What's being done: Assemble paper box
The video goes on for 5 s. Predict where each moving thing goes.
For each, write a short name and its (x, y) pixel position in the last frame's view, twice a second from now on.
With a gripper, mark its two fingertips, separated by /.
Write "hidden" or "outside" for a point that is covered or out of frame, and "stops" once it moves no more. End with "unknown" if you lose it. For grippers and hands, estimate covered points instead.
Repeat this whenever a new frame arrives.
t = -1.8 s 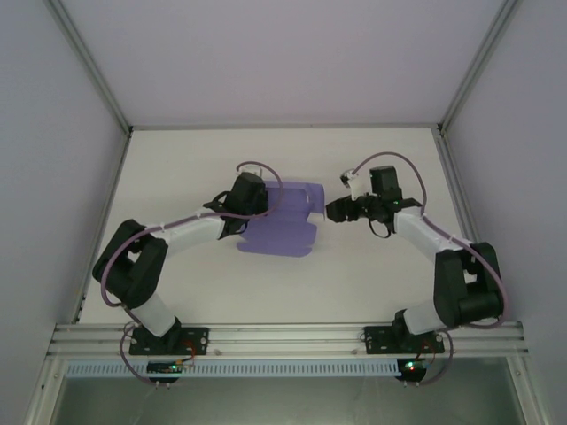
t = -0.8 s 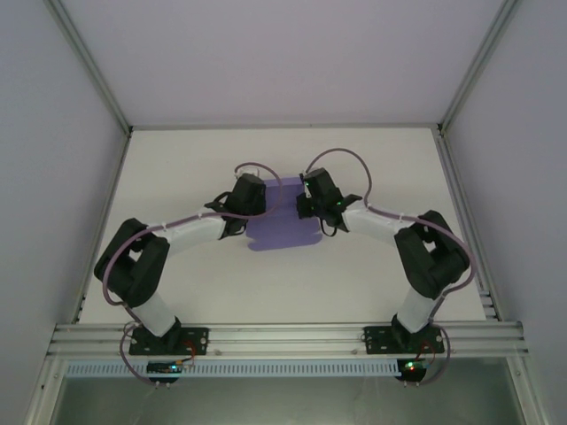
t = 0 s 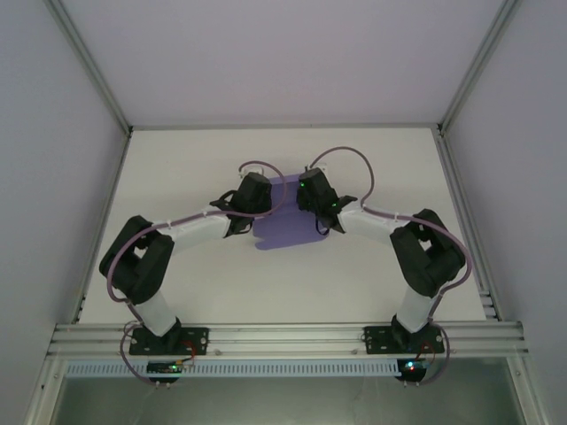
purple paper box: (289, 211) (291, 212) (294, 212) (283, 217) (268, 232) (256, 254) (268, 252) (279, 251) (281, 251) (279, 248) (272, 233)
robot's left gripper: (262, 192)/(263, 192) (264, 193)/(265, 193) (269, 192)/(270, 192) (262, 195)/(263, 195) (275, 199)/(276, 200) (278, 230)/(278, 231) (286, 230)/(286, 231) (289, 215)/(290, 232) (292, 197)/(295, 230) (221, 155)/(253, 173) (178, 204)/(211, 202)
robot's right gripper: (303, 188)/(310, 188) (308, 188)/(310, 188) (316, 188)/(318, 188) (287, 189)/(313, 184) (323, 190)/(353, 187) (356, 208)/(387, 213) (356, 211)/(386, 217) (356, 212)/(385, 218) (355, 212)/(383, 217) (301, 222)/(323, 206) (280, 226)/(284, 218)

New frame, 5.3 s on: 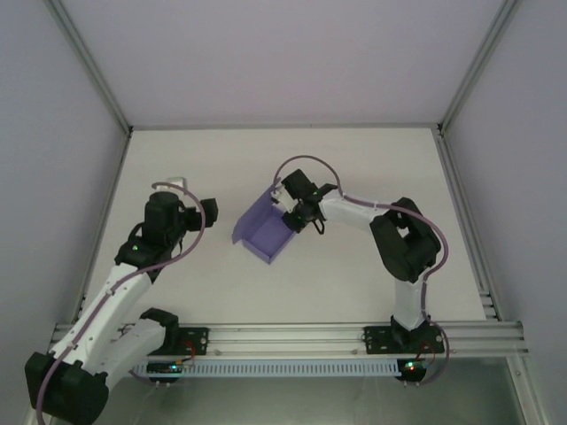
purple paper box: (268, 225) (288, 212) (287, 213) (287, 214) (289, 213) (289, 206) (287, 190) (288, 185) (288, 187) (288, 189) (289, 195)
robot's left gripper: (176, 202)/(209, 199) (180, 202)/(213, 198) (217, 198)/(243, 207) (247, 183)/(262, 197) (260, 194)/(263, 199) (262, 191)/(262, 191) (266, 172)/(266, 172) (267, 167)/(267, 167) (269, 173)/(269, 173) (269, 180)/(269, 180) (256, 194)/(276, 194)
robot's right gripper: (288, 219)/(291, 216) (308, 228)/(314, 228) (302, 222)/(329, 221) (308, 196)/(332, 182) (307, 195)/(317, 185) (314, 188)/(315, 187) (312, 170)/(313, 170) (309, 166)/(310, 166) (308, 173)/(309, 173) (308, 178)/(309, 178) (310, 183)/(310, 183)

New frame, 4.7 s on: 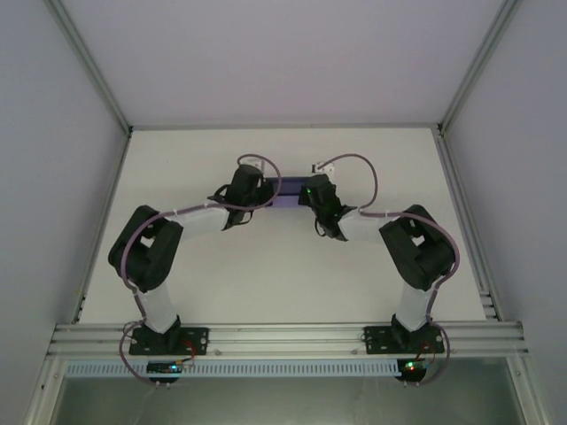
purple paper box: (289, 192) (288, 198) (287, 202) (286, 204) (287, 204) (286, 206) (284, 206) (282, 206) (287, 202) (308, 196) (326, 196)
robot's left gripper: (267, 185)/(272, 185) (247, 188)/(276, 188) (238, 172)/(263, 163) (258, 195)/(273, 187) (264, 199)/(273, 193) (264, 199)/(268, 196) (262, 199)/(264, 197) (262, 199)/(264, 197) (259, 199)/(266, 194) (279, 174)/(302, 193) (298, 197)/(311, 228)
robot's right gripper: (309, 180)/(310, 180) (309, 185)/(310, 185) (308, 192)/(310, 192) (305, 203)/(311, 203) (305, 217)/(327, 213) (318, 214)/(348, 213) (302, 191)/(323, 198) (290, 188)/(300, 196) (291, 189)/(297, 194) (323, 178)/(329, 185) (341, 184)/(346, 194)

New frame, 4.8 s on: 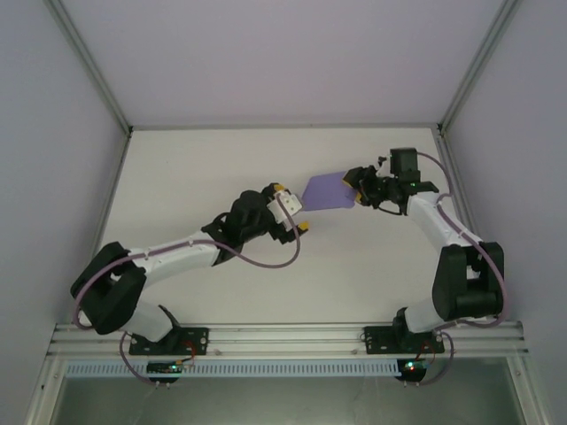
purple paper box: (329, 192) (323, 200) (319, 204) (314, 202) (301, 207) (293, 218) (291, 219) (290, 220) stops
robot's left gripper: (288, 190)/(307, 219) (296, 197)/(308, 227) (299, 199)/(305, 215) (297, 199)/(301, 210) (276, 199)/(280, 211) (274, 215)/(276, 226) (276, 215)/(278, 225) (277, 215)/(278, 225) (275, 216)/(277, 226) (275, 215)/(278, 226) (274, 204)/(282, 228)
robot's right gripper: (342, 178)/(348, 187) (333, 187)/(338, 198) (329, 191)/(333, 202) (324, 182)/(334, 209) (358, 167)/(385, 177) (336, 199)/(364, 187) (312, 199)/(326, 191) (313, 197)/(313, 197) (311, 199)/(311, 199) (312, 203)/(312, 203) (313, 205)/(313, 205)

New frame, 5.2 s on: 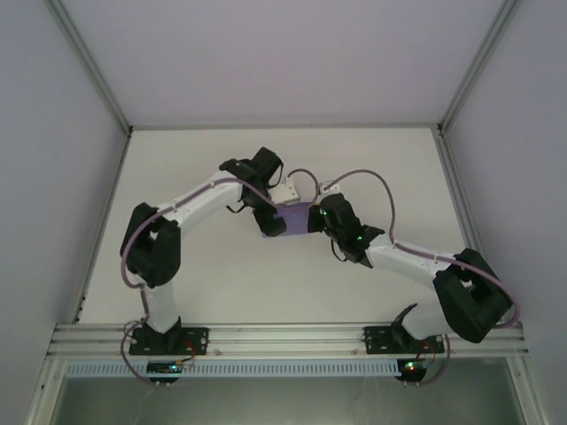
robot's left gripper: (271, 200)/(281, 227) (251, 201)/(262, 214) (258, 203)/(259, 204) (260, 204)/(260, 204) (262, 201)/(262, 201) (262, 206)/(262, 206) (262, 207)/(262, 207) (265, 210)/(265, 210) (265, 211)/(266, 212) (247, 217)/(275, 226) (246, 211)/(270, 211)
robot's right gripper: (312, 205)/(312, 205) (310, 205)/(310, 205) (308, 205)/(308, 205) (308, 207)/(308, 207) (308, 207)/(308, 207) (308, 210)/(308, 210) (303, 216)/(311, 215) (300, 200)/(330, 196) (309, 206)/(336, 207) (309, 208)/(329, 212) (308, 209)/(324, 213)

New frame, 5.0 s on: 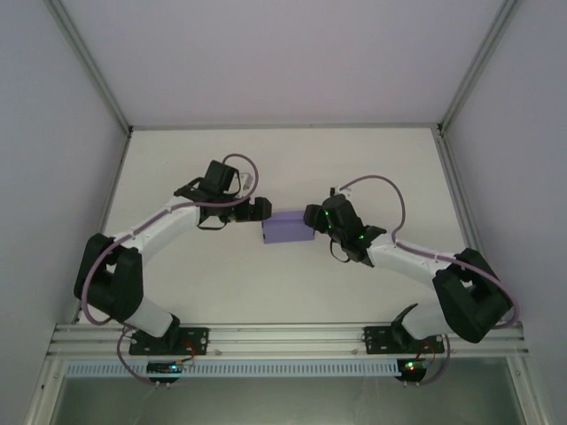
purple paper box: (288, 227) (286, 226) (284, 226) (283, 226) (277, 228) (277, 228) (277, 228) (277, 220) (290, 221) (295, 222) (296, 224)
robot's left gripper: (247, 212)/(270, 211) (264, 220)/(267, 218) (265, 218)/(265, 218) (257, 218)/(268, 215) (240, 193)/(266, 191) (175, 197)/(206, 188) (170, 205)/(201, 196) (170, 207)/(201, 198) (169, 209)/(200, 200) (169, 209)/(200, 200) (162, 205)/(193, 196)
robot's right gripper: (308, 209)/(324, 213) (308, 215)/(316, 217) (309, 216)/(312, 216) (305, 210)/(307, 210) (294, 197)/(313, 191) (271, 219)/(281, 190) (276, 234)/(277, 208) (277, 228)/(277, 215) (287, 218)/(288, 203) (303, 248)/(303, 216) (324, 216)/(344, 190)

